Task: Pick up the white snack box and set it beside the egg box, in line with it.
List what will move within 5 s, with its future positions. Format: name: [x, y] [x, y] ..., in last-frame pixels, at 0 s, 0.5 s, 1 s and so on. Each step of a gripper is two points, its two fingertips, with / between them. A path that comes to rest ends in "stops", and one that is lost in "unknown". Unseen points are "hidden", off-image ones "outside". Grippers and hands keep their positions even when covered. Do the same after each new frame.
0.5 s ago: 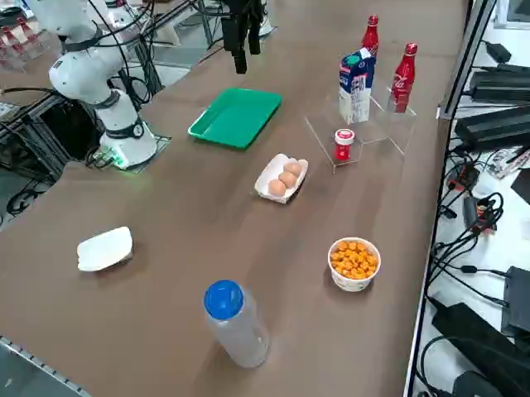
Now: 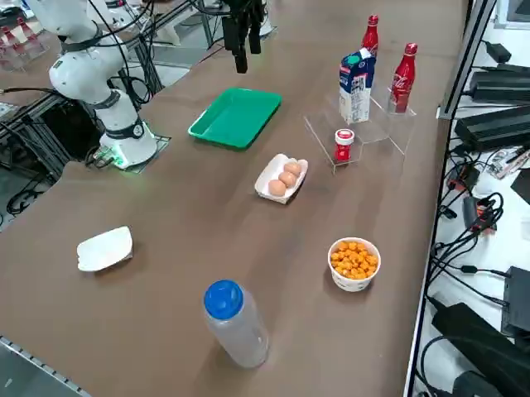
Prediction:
white snack box: [104, 249] [104, 249] [104, 249] [104, 249] [104, 249] [104, 249] [104, 249] [100, 252] [102, 248] [135, 238] [197, 225]
gripper: [242, 72]/[256, 54] [238, 75]/[253, 56] [176, 99]/[201, 81] [129, 169]/[165, 158] [115, 216]/[150, 208] [103, 239]/[135, 228] [112, 249]/[137, 241] [122, 248]/[128, 246] [124, 243]/[125, 243] [144, 210]/[144, 209] [212, 202]/[213, 202]

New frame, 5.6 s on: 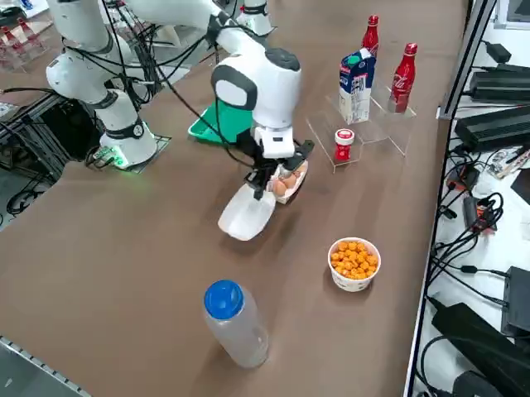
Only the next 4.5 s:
white snack box: [247, 212] [246, 218] [245, 223] [243, 229] stops
gripper: [259, 196]/[259, 196] [259, 207]/[260, 207] [257, 212]/[257, 212] [255, 214]/[256, 214] [255, 217]/[258, 214] [250, 219]/[264, 203] [244, 186]/[264, 170] [255, 93]/[278, 75] [244, 58]/[261, 38] [257, 63]/[269, 44]

